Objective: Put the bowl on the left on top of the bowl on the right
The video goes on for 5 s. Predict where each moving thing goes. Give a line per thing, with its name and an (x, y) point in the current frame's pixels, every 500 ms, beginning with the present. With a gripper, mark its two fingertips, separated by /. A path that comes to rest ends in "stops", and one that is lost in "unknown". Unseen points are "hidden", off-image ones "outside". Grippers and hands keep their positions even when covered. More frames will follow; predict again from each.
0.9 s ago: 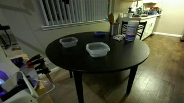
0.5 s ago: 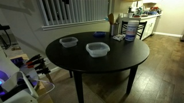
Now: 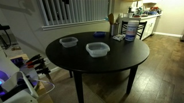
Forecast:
clear plastic container: (69, 42) (69, 42) (69, 42) (69, 42) (69, 42) (69, 42) (69, 42) (69, 42) (70, 42) (71, 39) (76, 34)
gripper: (67, 4)/(64, 2) (69, 8)/(66, 6) (76, 23)/(72, 20) (75, 34)/(72, 31) (74, 38)/(71, 35) (76, 41)/(73, 38) (76, 47)/(73, 44) (75, 47)/(73, 45) (75, 46)/(74, 45) (76, 41)/(76, 41) (81, 36)/(80, 35)

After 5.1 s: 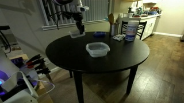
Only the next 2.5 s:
clear plastic container: (77, 33) (88, 29) (91, 33) (95, 38) (96, 42) (97, 46)
gripper: (82, 35)/(82, 34) (92, 30)/(92, 30) (97, 34)/(97, 34) (101, 39)/(101, 39) (102, 42)/(102, 42) (106, 43)/(102, 41)

